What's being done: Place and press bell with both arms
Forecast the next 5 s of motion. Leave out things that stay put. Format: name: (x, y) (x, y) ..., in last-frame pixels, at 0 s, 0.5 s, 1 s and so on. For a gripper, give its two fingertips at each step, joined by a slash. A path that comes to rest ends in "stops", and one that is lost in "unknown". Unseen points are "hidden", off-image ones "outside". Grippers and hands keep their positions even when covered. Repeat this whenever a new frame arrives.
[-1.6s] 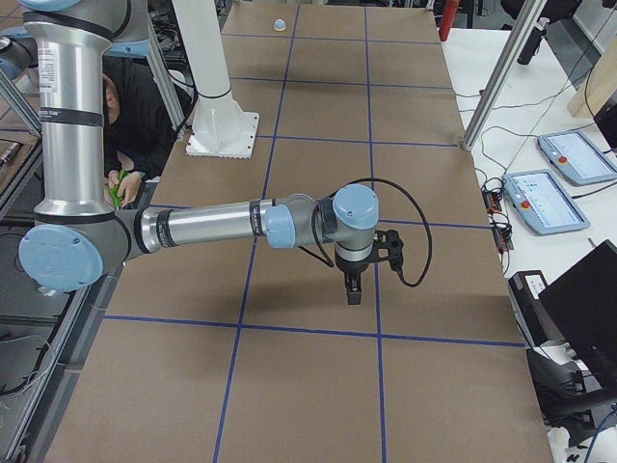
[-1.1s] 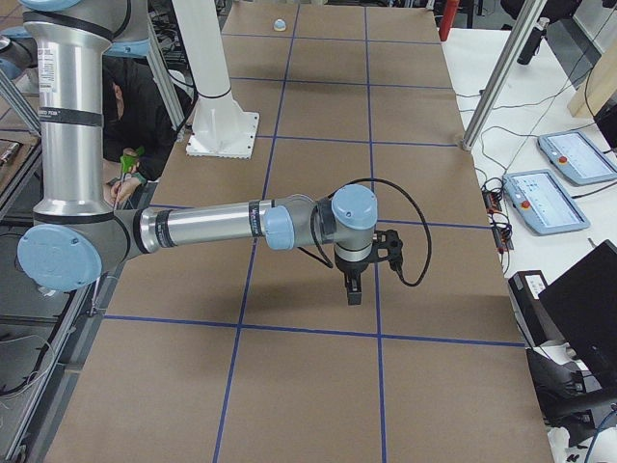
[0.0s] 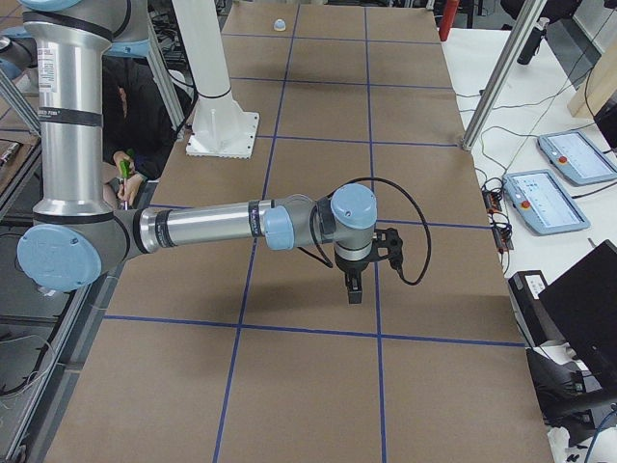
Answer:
robot's left gripper: outside/(332, 4) (336, 10)/(330, 17) (315, 25)/(308, 32) (293, 25)/(287, 32) (284, 28)/(277, 35) (279, 29)/(273, 36) (277, 29)/(271, 36) stops

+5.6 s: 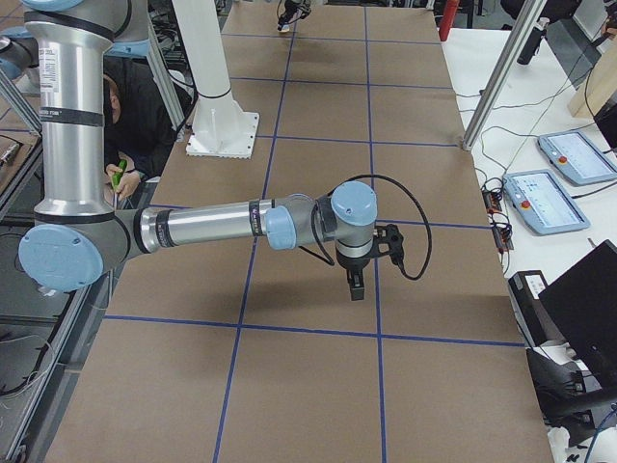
small blue and white bell: (283, 27) (296, 33) (309, 40) (330, 56) (337, 81) (340, 109) (342, 134) (342, 137) stops
robot's left gripper: (279, 34)/(274, 38) (286, 38)/(282, 41) (304, 45)/(300, 49) (326, 56)/(324, 62) (338, 89)/(338, 98) (345, 119)/(347, 128) (338, 131)/(339, 141) (337, 133)/(338, 144) (343, 129)/(344, 142) (366, 99)/(368, 110) (380, 65)/(380, 74)
robot's right gripper: (351, 263)/(356, 295) (351, 263)/(356, 294) (351, 263)/(356, 294) (351, 262)/(356, 294) (352, 261)/(357, 293) (352, 261)/(357, 293) (352, 261)/(357, 293) (352, 260)/(358, 292) (352, 260)/(358, 292) (356, 247)/(364, 278) (367, 215)/(377, 243)

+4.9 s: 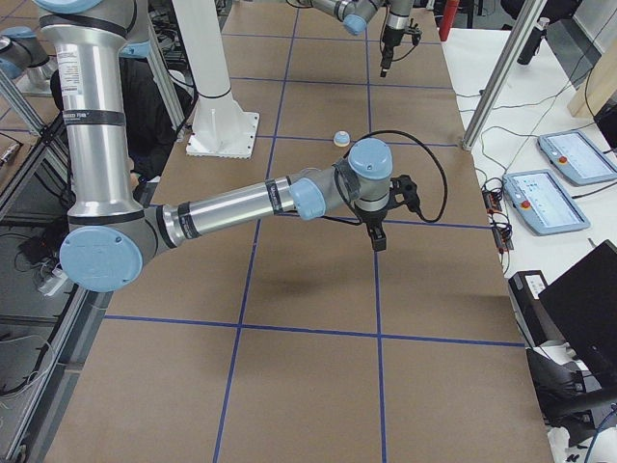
robot's left gripper: (379, 69)/(379, 78) (374, 33)/(369, 42) (354, 3)/(348, 12) outside/(329, 3) outside/(322, 1) stops
robot's right gripper: (367, 217)/(377, 246) (367, 188)/(377, 213) (361, 153)/(368, 174) (348, 124)/(354, 142) (340, 121)/(344, 134) (343, 128)/(343, 129) (344, 130)/(344, 130) (342, 134)/(342, 134) (342, 132)/(342, 132) (353, 124)/(354, 128) (379, 127)/(383, 142)

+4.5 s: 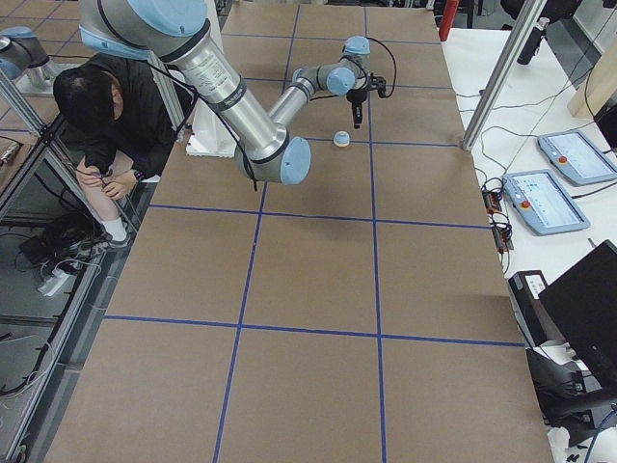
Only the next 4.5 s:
robot's right gripper: (355, 123)/(356, 129) (382, 128)/(386, 144) (402, 166)/(412, 186) (397, 232)/(410, 261) (357, 280)/(365, 314) (342, 279)/(346, 315) (343, 277)/(347, 311) stops

